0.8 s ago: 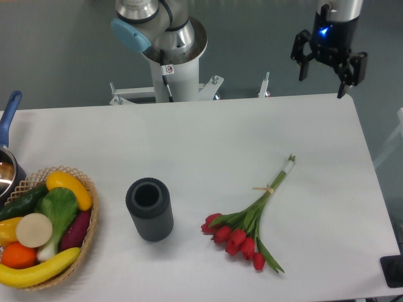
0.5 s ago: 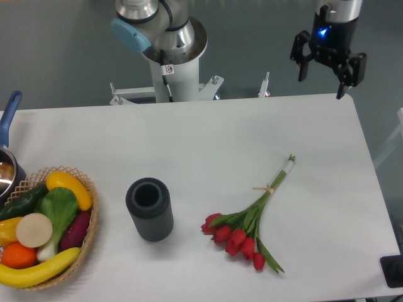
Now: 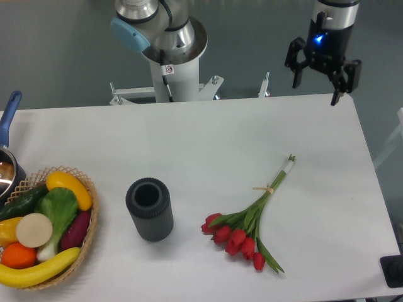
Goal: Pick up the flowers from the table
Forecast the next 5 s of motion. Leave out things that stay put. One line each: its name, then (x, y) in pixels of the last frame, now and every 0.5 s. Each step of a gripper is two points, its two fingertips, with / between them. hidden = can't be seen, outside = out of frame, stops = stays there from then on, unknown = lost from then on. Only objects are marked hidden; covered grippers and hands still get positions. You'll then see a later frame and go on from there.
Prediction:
gripper: (334, 102)/(299, 86) (313, 131)/(276, 119) (295, 162)/(260, 147) (288, 187)/(254, 171) (283, 205)/(251, 189) (273, 209)/(244, 192) (269, 213)/(240, 196) (265, 219)/(236, 203) (264, 220)/(236, 204) (263, 222)/(238, 207) (258, 220)/(241, 210)

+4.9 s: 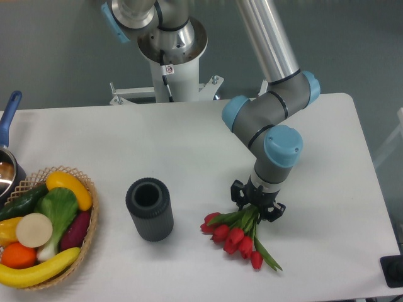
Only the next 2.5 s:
bouquet of red tulips: (251, 216) (251, 216) (254, 214) (262, 210) (274, 197) (285, 176)
gripper: (259, 220)/(240, 210) (256, 219)/(243, 213) (256, 219)/(246, 214) (269, 214)/(257, 209) (282, 211)/(267, 206) (287, 191)/(270, 185)

